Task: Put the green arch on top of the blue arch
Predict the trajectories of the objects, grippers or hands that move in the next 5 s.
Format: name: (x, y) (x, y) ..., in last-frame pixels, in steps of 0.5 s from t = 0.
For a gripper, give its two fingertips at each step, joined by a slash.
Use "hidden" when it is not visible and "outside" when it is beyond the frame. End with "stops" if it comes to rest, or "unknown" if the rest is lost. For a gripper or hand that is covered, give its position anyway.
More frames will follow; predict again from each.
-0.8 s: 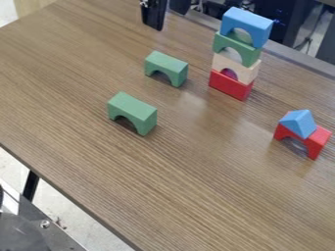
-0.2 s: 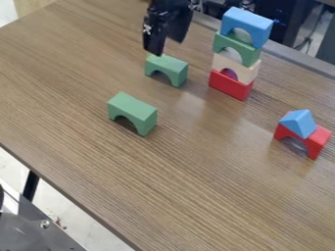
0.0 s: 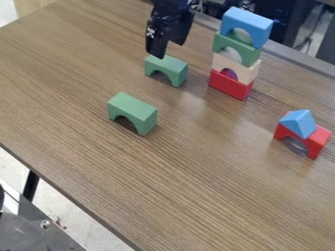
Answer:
green arch block: (166, 69) (166, 69) (166, 69) (167, 68) (175, 41) hidden hidden hidden hidden (256, 0) (253, 0)
black robot gripper: (157, 57)/(178, 43) (161, 57)/(182, 44) (163, 67)/(183, 53) (161, 69)/(178, 58) (168, 43)/(184, 32) outside outside outside outside outside outside

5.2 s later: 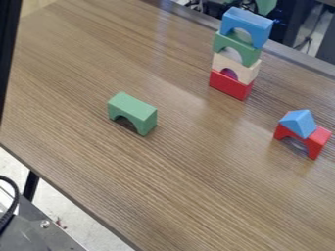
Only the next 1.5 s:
green arch block: (252, 0) (252, 2) (254, 6) (254, 6)

